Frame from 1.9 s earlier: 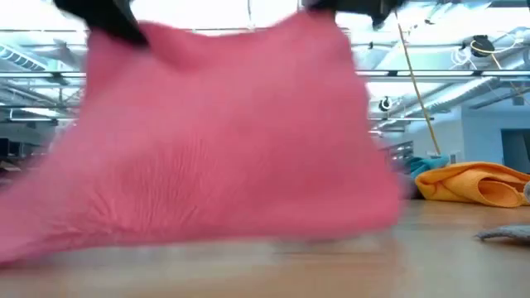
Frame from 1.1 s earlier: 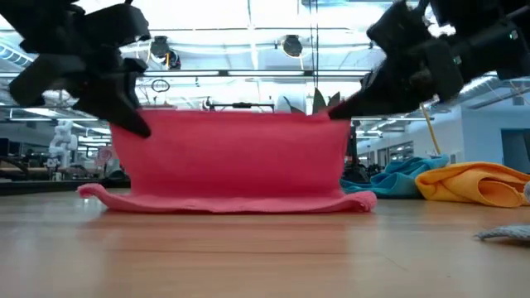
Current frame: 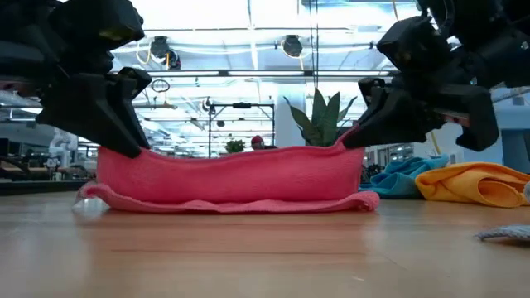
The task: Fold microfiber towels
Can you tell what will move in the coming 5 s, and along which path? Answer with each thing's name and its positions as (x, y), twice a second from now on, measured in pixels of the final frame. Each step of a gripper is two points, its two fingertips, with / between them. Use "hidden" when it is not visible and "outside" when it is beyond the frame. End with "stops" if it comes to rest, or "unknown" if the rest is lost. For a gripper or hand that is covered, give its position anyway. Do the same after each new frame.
pink microfiber towel: (229, 180) (247, 187) (249, 192) (243, 194) (232, 194) (220, 194) (220, 194) (220, 194) (219, 192) (180, 194) (167, 195)
robot's left gripper: (146, 153)/(137, 156) (148, 148)/(138, 151) (137, 193)/(131, 197) (116, 202)/(115, 203) (172, 139)/(171, 140) (159, 138)/(159, 138) (151, 133)/(150, 134) (178, 170)/(152, 192) (161, 157)/(159, 159) (98, 196)/(87, 204) (76, 158)/(65, 165)
robot's right gripper: (345, 142)/(345, 142) (364, 148)/(364, 148) (368, 150)/(368, 150) (386, 177)/(368, 168) (382, 198)/(359, 183) (391, 210)/(376, 207) (373, 188)/(358, 188) (373, 189)/(358, 188) (391, 197)/(374, 194) (357, 136)/(346, 141) (297, 135)/(295, 142)

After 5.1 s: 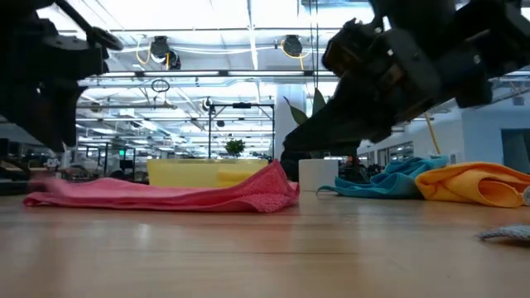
pink microfiber towel: (166, 195) (163, 195) (161, 196) (161, 196) (163, 196) (162, 196) (156, 194) stops
robot's left gripper: (70, 146)/(60, 152) (124, 120)/(119, 124) (111, 189)/(107, 194) (172, 137)/(169, 138) (203, 158)/(199, 158) (278, 165)/(276, 166) (258, 208)/(258, 212) (258, 207)/(258, 211) (258, 204)/(258, 208) (257, 204)/(258, 208) (263, 195)/(263, 199)
robot's right gripper: (288, 142)/(286, 147) (272, 167)/(272, 167) (298, 161)/(298, 161) (273, 183)/(273, 183) (291, 162)/(291, 162) (324, 167)/(318, 163) (306, 192)/(294, 169) (293, 207)/(281, 187) (306, 222)/(289, 201) (312, 226)/(294, 207) (284, 204)/(272, 185)

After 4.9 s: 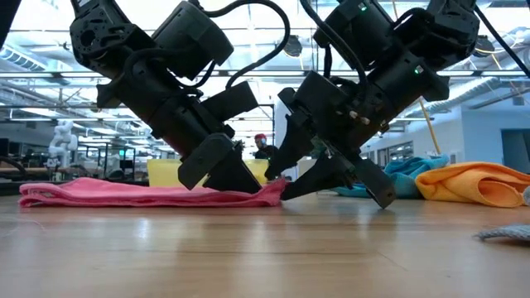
pink microfiber towel: (152, 194) (151, 193) (153, 194) (160, 193) (165, 194) (167, 194) (170, 193) (169, 194) (166, 195) (163, 195) (162, 195)
robot's left gripper: (262, 200)/(263, 204) (243, 157)/(244, 159) (242, 201)/(243, 205) (239, 203)/(239, 208) (236, 205)/(235, 210) (238, 204)/(237, 209) (239, 203)/(239, 207) (239, 203)/(239, 207) (239, 203)/(239, 207) (237, 195)/(237, 199) (247, 167)/(247, 170)
robot's right gripper: (291, 211)/(278, 192) (277, 193)/(270, 179) (285, 205)/(270, 185) (268, 176)/(261, 163) (285, 158)/(275, 150) (306, 208)/(288, 189) (273, 193)/(261, 174) (273, 144)/(261, 135) (311, 187)/(301, 182) (313, 195)/(313, 195) (299, 213)/(299, 213)

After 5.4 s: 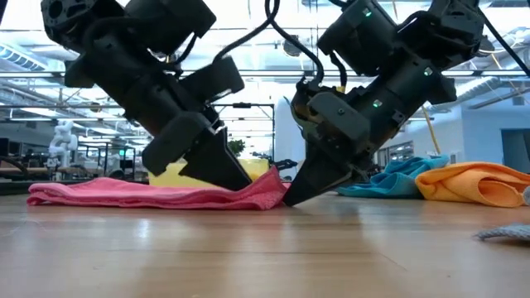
pink microfiber towel: (161, 195) (151, 195) (157, 195) (157, 195) (156, 195) (157, 195) (161, 194) (165, 194) (170, 194) (175, 195) (182, 195)
robot's left gripper: (252, 189)/(252, 193) (252, 196)/(253, 200) (250, 200)/(250, 204) (250, 201)/(250, 205) (251, 200)/(251, 205) (252, 199)/(252, 204) (252, 199)/(252, 204) (254, 200)/(253, 204) (256, 198)/(255, 202) (267, 213)/(267, 218) (257, 189)/(255, 193)
robot's right gripper: (295, 211)/(295, 211) (266, 210)/(266, 210) (255, 184)/(255, 184) (263, 142)/(263, 142) (290, 203)/(290, 203) (275, 206)/(275, 206) (253, 173)/(253, 173) (258, 177)/(258, 177) (279, 181)/(279, 181) (269, 173)/(269, 173) (296, 200)/(296, 200)

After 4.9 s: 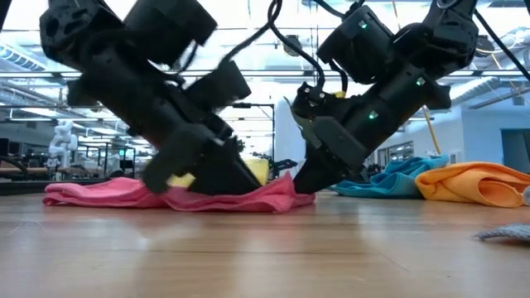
pink microfiber towel: (179, 195) (195, 195) (184, 195) (173, 195) (176, 197) (168, 199) (163, 199) (204, 203) (218, 204) stops
robot's left gripper: (261, 205)/(260, 210) (211, 141)/(211, 144) (139, 191)/(141, 197) (142, 159)/(143, 161) (125, 181)/(126, 186) (107, 184)/(104, 187) (121, 191)/(119, 193) (76, 145)/(57, 140) (152, 143)/(141, 145) (189, 165)/(152, 193) (167, 204)/(134, 228)
robot's right gripper: (294, 205)/(294, 205) (294, 180)/(294, 180) (298, 186)/(298, 186) (297, 172)/(297, 172) (290, 177)/(290, 177) (295, 169)/(295, 169) (266, 168)/(266, 168) (285, 174)/(285, 174) (281, 140)/(280, 140) (303, 172)/(289, 167) (303, 220)/(300, 216)

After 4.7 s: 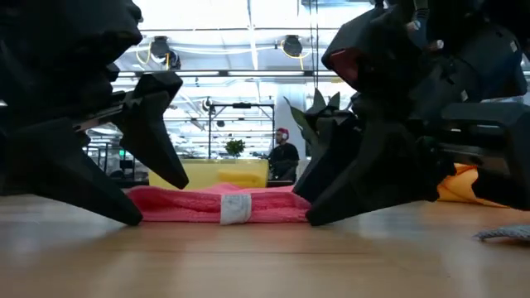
pink microfiber towel: (219, 204) (212, 176) (212, 137) (234, 152) (251, 171) (248, 168) (246, 170) (245, 175) (244, 180) (243, 185) (243, 185)
robot's left gripper: (180, 193)/(134, 228) (132, 212)/(123, 217) (61, 30)/(44, 24) (203, 101)/(203, 101) (198, 150)/(198, 151) (202, 113)/(202, 113) (206, 148)/(207, 149) (207, 151)/(208, 151) (220, 149)/(221, 149) (237, 166)/(238, 167) (238, 154)/(239, 155)
robot's right gripper: (313, 222)/(297, 210) (304, 196)/(302, 195) (333, 4)/(332, 5) (290, 94)/(290, 94) (293, 128)/(293, 128) (287, 116)/(287, 116) (285, 144)/(285, 144) (286, 148)/(286, 148) (308, 157)/(313, 154) (299, 149)/(305, 148) (279, 158)/(283, 158)

